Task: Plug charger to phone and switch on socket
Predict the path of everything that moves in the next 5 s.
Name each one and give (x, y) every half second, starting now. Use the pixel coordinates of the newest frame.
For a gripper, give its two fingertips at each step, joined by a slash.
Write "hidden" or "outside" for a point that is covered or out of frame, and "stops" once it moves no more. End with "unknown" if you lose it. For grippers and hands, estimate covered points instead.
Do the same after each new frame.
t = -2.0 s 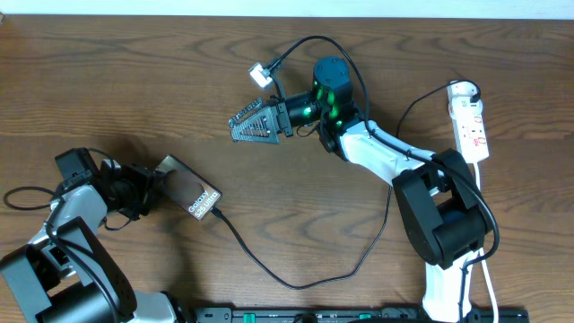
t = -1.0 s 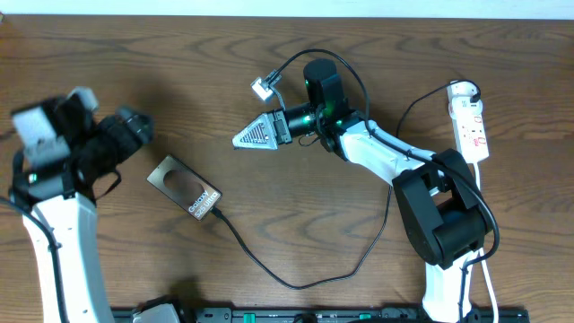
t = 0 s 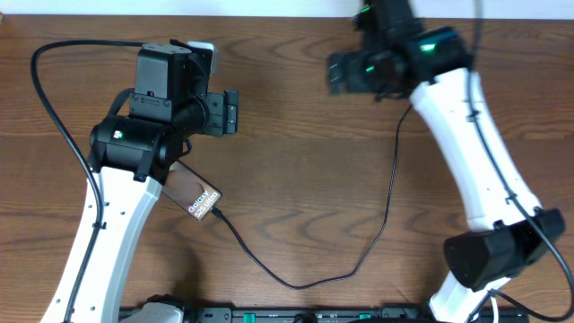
robot's right gripper: (334, 78)/(381, 77) (452, 53)/(494, 67) (496, 67)/(536, 80) (484, 79)/(521, 89) (464, 101)/(496, 111) (453, 113)/(482, 122) (449, 112)/(480, 120) (447, 106)/(476, 114) stops

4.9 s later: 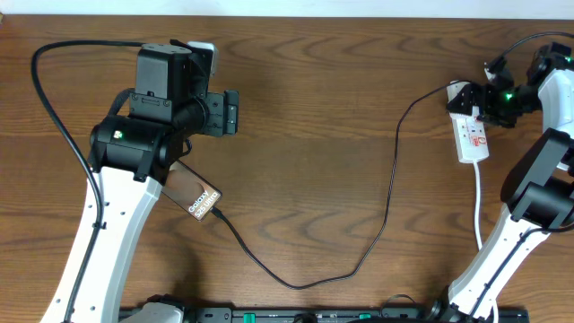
robot's right gripper: (448, 108)/(478, 117) (448, 109)/(479, 117) (447, 108)/(477, 117) (446, 108)/(476, 117) (445, 108)/(475, 117) (456, 107)/(485, 123) (505, 64)/(545, 82) (535, 33)/outside (568, 30)/outside stops

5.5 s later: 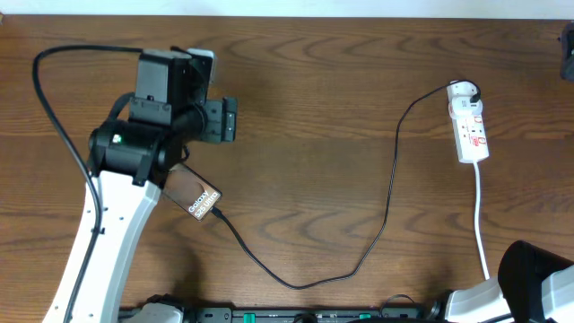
robot's left gripper: (190, 103)/(234, 110) (180, 124)/(225, 133) (174, 154)/(218, 163) (170, 166)/(214, 173) (177, 182)/(217, 189) stops
robot's right gripper: (569, 31)/outside (569, 31)/outside (569, 31)/outside (569, 31)/outside (569, 31)/outside (569, 31)/outside (570, 31)/outside (570, 31)/outside (572, 26)/outside outside (455, 30)/(503, 36)

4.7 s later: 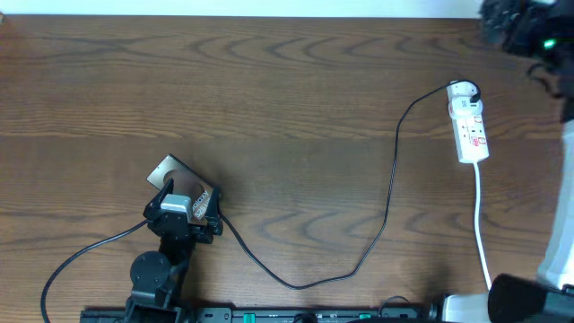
robot's right gripper: (483, 7)/(536, 17) (440, 53)/(488, 54) (444, 101)/(496, 103) (443, 134)/(498, 133) (441, 138)/(495, 138) (437, 169)/(491, 170) (428, 182)/(477, 185) (428, 181)/(477, 185) (428, 181)/(477, 185) (426, 182)/(474, 184) (407, 185)/(455, 181)

